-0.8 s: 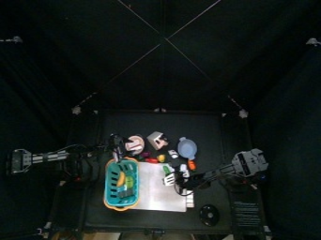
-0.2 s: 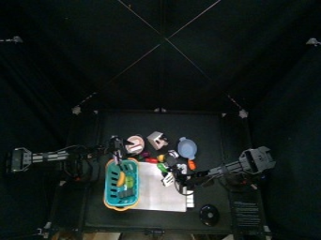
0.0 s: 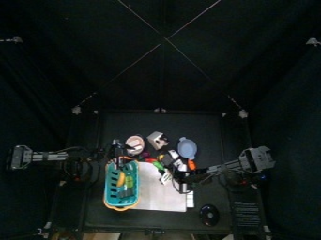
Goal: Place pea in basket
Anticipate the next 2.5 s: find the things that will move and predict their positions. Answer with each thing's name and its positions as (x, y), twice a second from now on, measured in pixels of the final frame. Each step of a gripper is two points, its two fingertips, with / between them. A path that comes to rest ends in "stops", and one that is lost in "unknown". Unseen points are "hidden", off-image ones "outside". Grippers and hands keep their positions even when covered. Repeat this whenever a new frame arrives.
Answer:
green pea pod: (159, 166) (144, 166) (132, 172) (132, 174) stops
robot's left gripper: (136, 151)/(135, 164) (135, 152)/(134, 165) (128, 140)/(131, 152) stops
robot's right gripper: (157, 170)/(163, 164) (143, 174)/(147, 167) (133, 179)/(137, 172) (130, 180)/(134, 173) stops

